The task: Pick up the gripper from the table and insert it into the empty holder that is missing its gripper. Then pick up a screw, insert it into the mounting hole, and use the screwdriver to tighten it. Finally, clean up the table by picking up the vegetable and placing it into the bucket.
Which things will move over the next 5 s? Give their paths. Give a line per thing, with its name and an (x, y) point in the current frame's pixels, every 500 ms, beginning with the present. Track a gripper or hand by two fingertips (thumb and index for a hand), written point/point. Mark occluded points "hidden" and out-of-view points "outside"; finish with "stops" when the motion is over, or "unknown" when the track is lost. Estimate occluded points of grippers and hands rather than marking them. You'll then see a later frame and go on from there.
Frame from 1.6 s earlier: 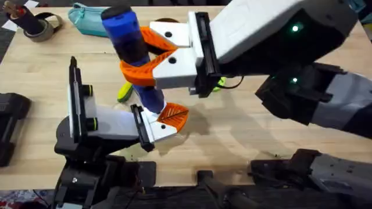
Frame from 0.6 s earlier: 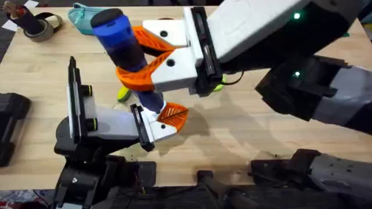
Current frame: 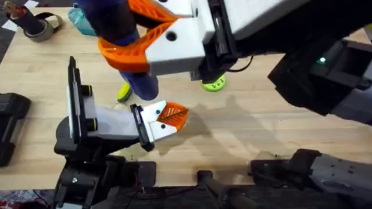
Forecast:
blue electric screwdriver: (119, 36) (123, 45) (127, 54) (130, 58) (127, 59) (128, 60) (128, 60) (129, 62) (128, 61) (130, 46) (141, 33)
right gripper: (98, 39)/(106, 0) (106, 51)/(113, 13) (114, 63)/(119, 27) (117, 67)/(123, 31) (115, 67)/(120, 32) (115, 69)/(120, 34) (115, 69)/(120, 34) (115, 70)/(120, 36) (115, 69)/(119, 35) (113, 46)/(120, 15) (106, 8)/(116, 3)

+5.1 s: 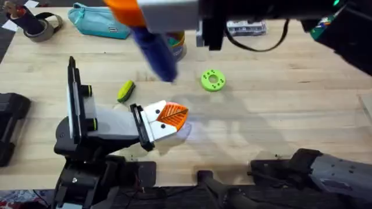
blue electric screwdriver: (144, 30) (220, 32) (258, 44) (260, 55) (256, 61) stops
left gripper: (188, 109)/(189, 110) (185, 102)/(185, 104) (182, 98)/(183, 100) (178, 93)/(186, 105) (173, 85)/(192, 114) (164, 75)/(188, 100) (128, 59)/(163, 70) (115, 59)/(150, 69) (109, 60)/(145, 70) (108, 61)/(145, 71) (107, 63)/(144, 71)
right gripper: (105, 0)/(115, 0) (194, 22)/(206, 7) (239, 45)/(250, 27) (243, 63)/(257, 42) (239, 79)/(260, 46) (243, 36)/(264, 1) (256, 0)/(287, 0) (252, 43)/(284, 30) (251, 61)/(282, 43) stops

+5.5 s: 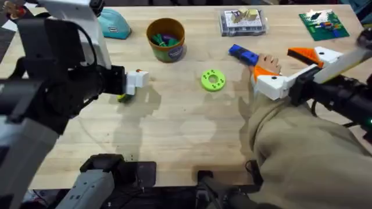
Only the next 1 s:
blue electric screwdriver: (256, 61) (242, 92) hidden
right gripper: (255, 66)/(288, 51) (260, 67)/(293, 56) (264, 68)/(297, 60)
human hand: (251, 67)/(262, 55) (238, 103)/(249, 90) outside

